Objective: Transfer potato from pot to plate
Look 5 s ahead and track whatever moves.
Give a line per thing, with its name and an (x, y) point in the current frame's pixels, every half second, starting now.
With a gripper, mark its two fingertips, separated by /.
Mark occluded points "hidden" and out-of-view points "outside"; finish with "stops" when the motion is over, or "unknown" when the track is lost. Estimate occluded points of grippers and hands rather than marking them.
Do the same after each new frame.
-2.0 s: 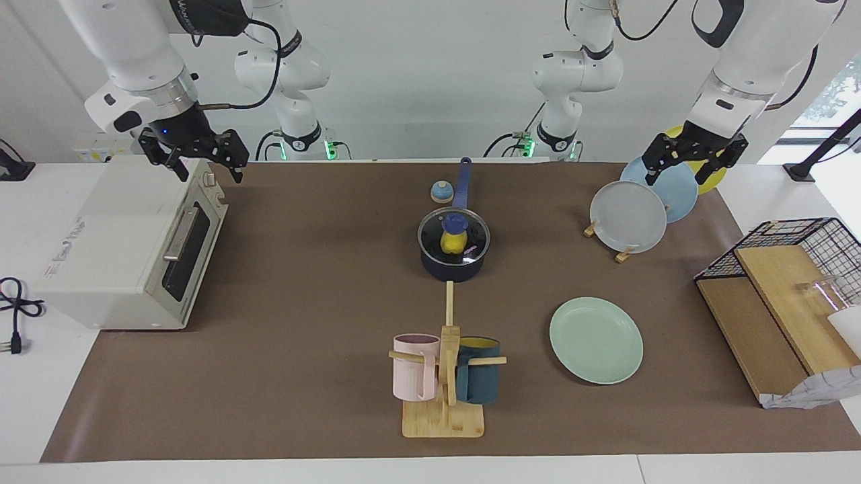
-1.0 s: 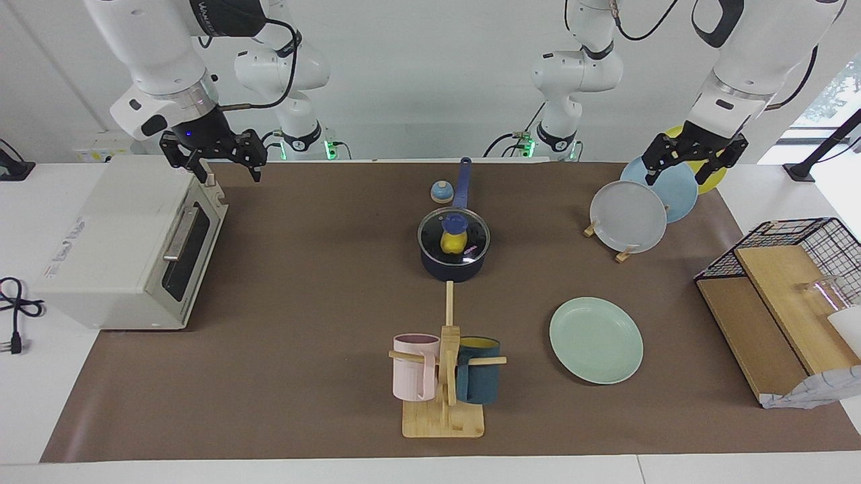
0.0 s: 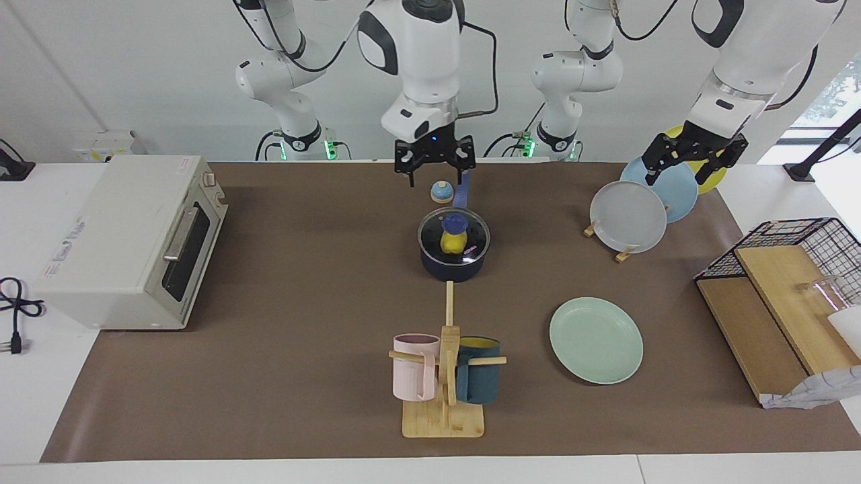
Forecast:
glass lid with blue knob: (453, 235) (453, 235) (453, 235) (454, 235) (455, 233) (408, 247) (331, 268) (281, 286) stops
robot's left gripper: (653, 182)/(699, 181) (653, 182)/(699, 181) (653, 177)/(700, 176) (663, 154)/(711, 152) (657, 142)/(705, 141) (612, 152)/(660, 155) (519, 189)/(562, 192) (458, 220)/(496, 222) (440, 232)/(476, 234) (440, 242)/(474, 244) (439, 242)/(473, 244)
robot's right gripper: (413, 185)/(456, 182) (435, 211)/(473, 207) (436, 220)/(472, 215) (439, 226)/(473, 222) (442, 226)/(467, 223) (403, 231)/(431, 228) (317, 258)/(345, 252) (264, 278)/(291, 272) (259, 277)/(285, 272) (248, 271)/(288, 263) (217, 219)/(265, 214)

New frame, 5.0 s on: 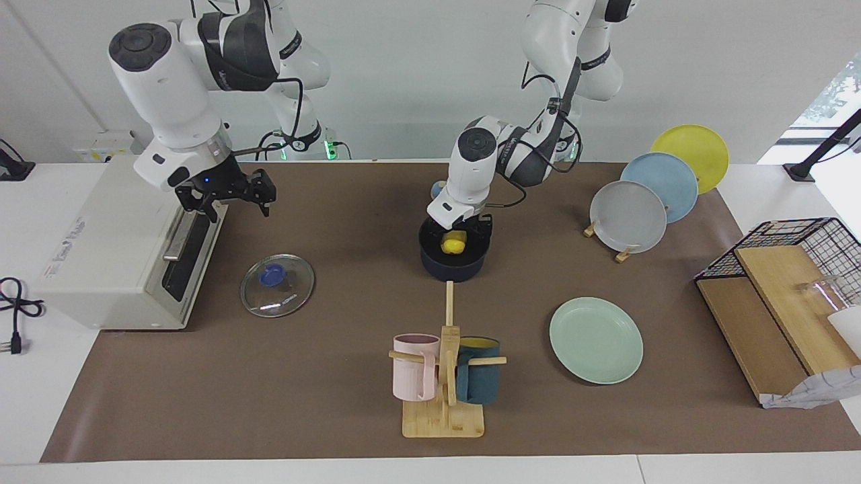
yellow potato: (453, 239) (455, 241) (456, 242) (467, 231) (546, 253) (603, 320) (604, 337) stops
robot's left gripper: (439, 242)/(473, 244) (442, 246)/(465, 246) (444, 247)/(466, 247) (455, 233)/(478, 231) (535, 255)/(561, 253) (592, 323)/(618, 325) (595, 339)/(620, 340) (588, 339)/(628, 341) (630, 298)/(676, 297) (646, 202)/(695, 201) (630, 179)/(675, 178)
robot's right gripper: (217, 219)/(265, 214) (200, 175)/(251, 172) stops

